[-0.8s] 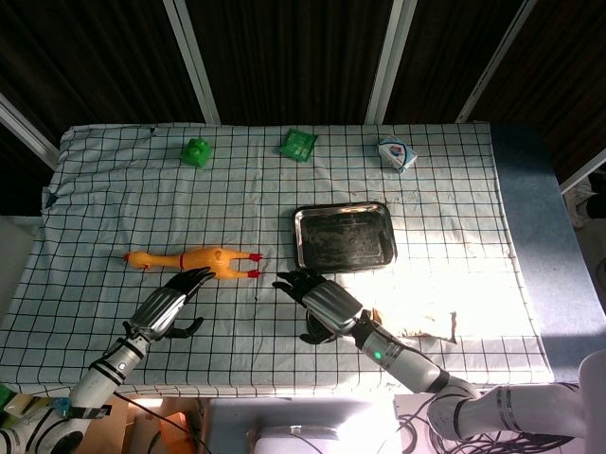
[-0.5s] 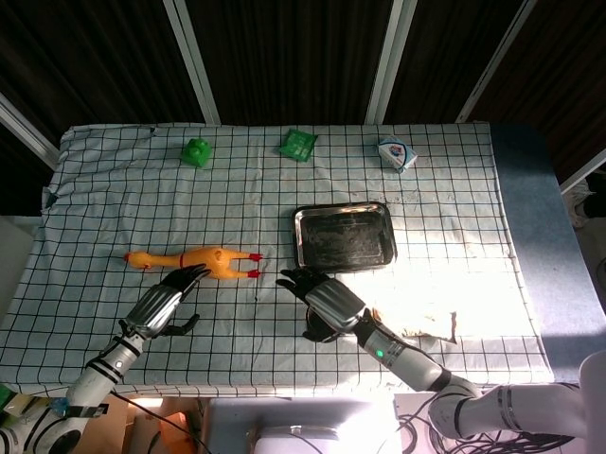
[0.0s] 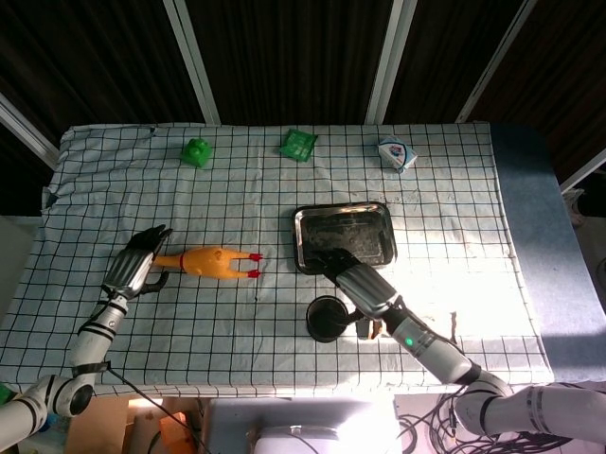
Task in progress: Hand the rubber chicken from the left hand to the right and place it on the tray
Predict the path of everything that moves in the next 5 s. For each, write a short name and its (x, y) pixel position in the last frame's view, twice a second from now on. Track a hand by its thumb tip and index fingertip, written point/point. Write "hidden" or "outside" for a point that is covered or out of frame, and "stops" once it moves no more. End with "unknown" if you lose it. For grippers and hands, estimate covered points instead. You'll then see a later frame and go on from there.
orange rubber chicken: (198, 262) (199, 263) (202, 261) (209, 253) (232, 262) (241, 267) (240, 266) (234, 268) stops
left robot hand: (167, 272)/(171, 230) (169, 273)/(173, 248) (171, 266)/(175, 251) (176, 259)/(179, 246) (199, 268)/(202, 253) (207, 272)/(210, 258) (206, 273)/(209, 259) (198, 271)/(201, 258) stops
right robot hand: (330, 320)/(307, 262) (349, 305)/(330, 247) (357, 297)/(340, 239) (344, 286)/(333, 226) (296, 276)/(283, 216) (253, 295)/(239, 241) (257, 276)/(251, 245) (262, 285)/(245, 229) (254, 290)/(241, 250) (254, 290)/(244, 254) (254, 292)/(240, 245)

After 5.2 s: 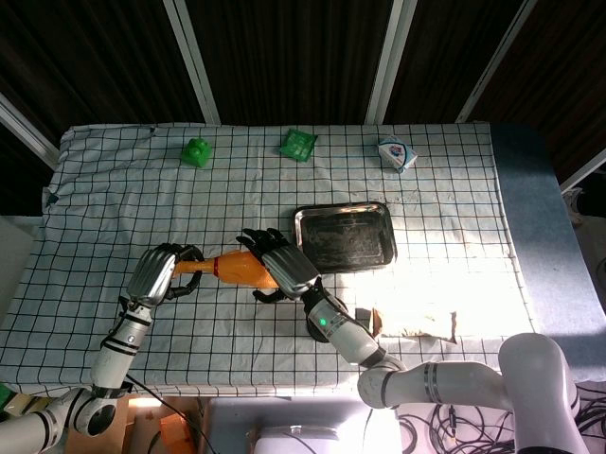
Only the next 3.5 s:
orange rubber chicken: (234, 270) (238, 277) (239, 272) (271, 250) (328, 222) (343, 230) stops
left robot hand: (200, 271)/(202, 259) (206, 273)/(208, 260) (198, 269)/(199, 249) (168, 258)/(163, 208) (130, 259)/(121, 211) (128, 261)/(119, 213) (116, 272)/(108, 224) (83, 313)/(75, 265)
right robot hand: (254, 292)/(237, 238) (240, 292)/(232, 257) (244, 286)/(236, 253) (277, 265)/(267, 235) (329, 239)/(323, 210) (350, 246)/(343, 214) (375, 260)/(366, 209) (445, 294)/(449, 238)

